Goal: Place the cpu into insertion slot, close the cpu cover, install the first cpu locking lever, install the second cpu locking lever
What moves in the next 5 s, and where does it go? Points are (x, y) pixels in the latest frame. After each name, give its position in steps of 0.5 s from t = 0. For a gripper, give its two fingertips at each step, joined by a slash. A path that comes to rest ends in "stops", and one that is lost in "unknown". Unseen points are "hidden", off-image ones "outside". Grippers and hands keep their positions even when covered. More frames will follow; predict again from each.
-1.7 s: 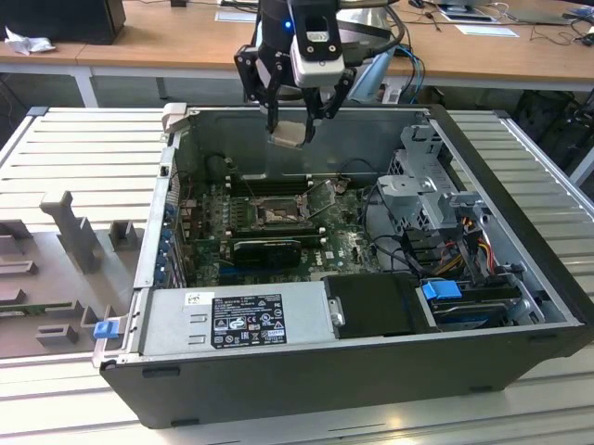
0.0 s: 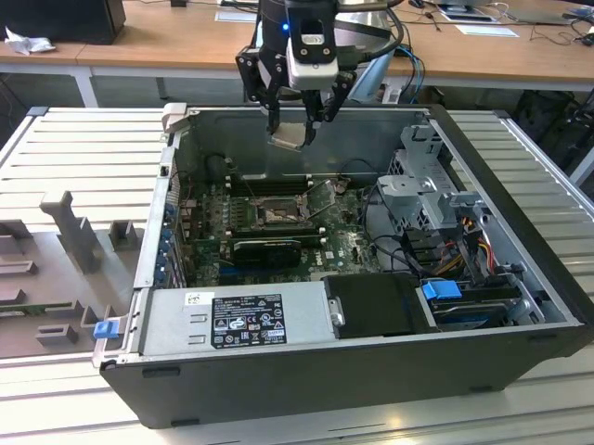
gripper: (307, 142)/(276, 133) (307, 143)/(278, 133) (306, 143)/(277, 133) (306, 145)/(277, 134) (306, 146)/(277, 135) (306, 146)/(277, 135) (306, 146)/(278, 135) (306, 147)/(279, 135) (307, 149)/(281, 135) (306, 150)/(283, 135) (306, 156)/(283, 141)

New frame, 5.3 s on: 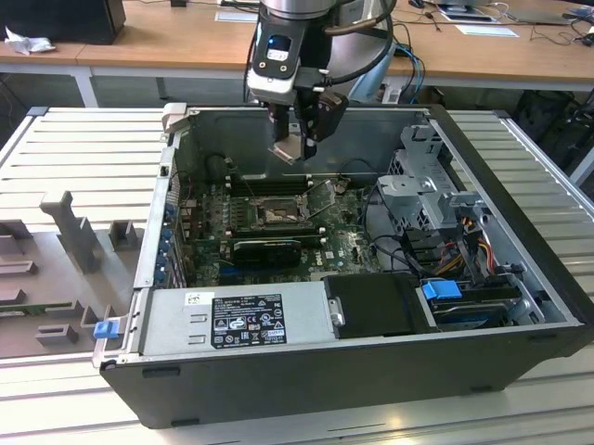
silver square cpu chip: (291, 147) (291, 149) (291, 151) (291, 154) (291, 156) (291, 158) (290, 160) (290, 162) (289, 169) (288, 174) (287, 178)
gripper: (306, 158)/(283, 142) (305, 160)/(285, 143) (305, 162)/(288, 145) (303, 165)/(290, 147) (302, 167)/(292, 148) (301, 169)/(294, 149) (301, 170)/(294, 150) (300, 175)/(294, 155) (298, 182)/(293, 162) (297, 185)/(293, 165) (297, 189)/(293, 169)

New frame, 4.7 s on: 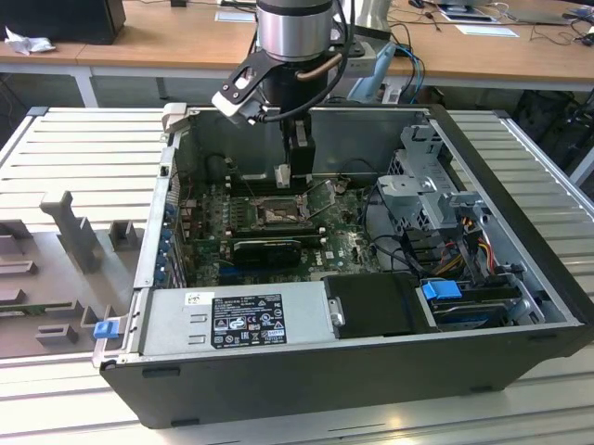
silver square cpu chip: (288, 176) (287, 179) (286, 182) (286, 185) (285, 187) (284, 190) (283, 194) (280, 196) (279, 200) (278, 203) (278, 205)
gripper: (297, 187)/(293, 167) (297, 191)/(293, 171) (295, 193)/(292, 173) (294, 196)/(290, 177) (293, 199)/(290, 179) (292, 203)/(289, 183) (291, 205)/(288, 186) (289, 207)/(287, 188) (284, 210)/(282, 191) (283, 213)/(280, 194) (281, 218)/(279, 199)

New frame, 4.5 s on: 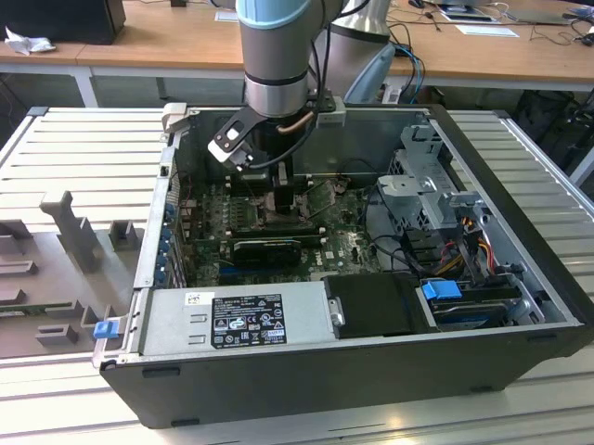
gripper: (283, 213)/(280, 194) (281, 218)/(279, 199) (282, 220)/(280, 201) (282, 221)/(280, 202) (282, 222)/(281, 203) (282, 222)/(281, 204) (283, 223)/(281, 201) (283, 222)/(281, 200) (283, 220)/(281, 199) (283, 215)/(282, 202) (283, 207)/(283, 207)

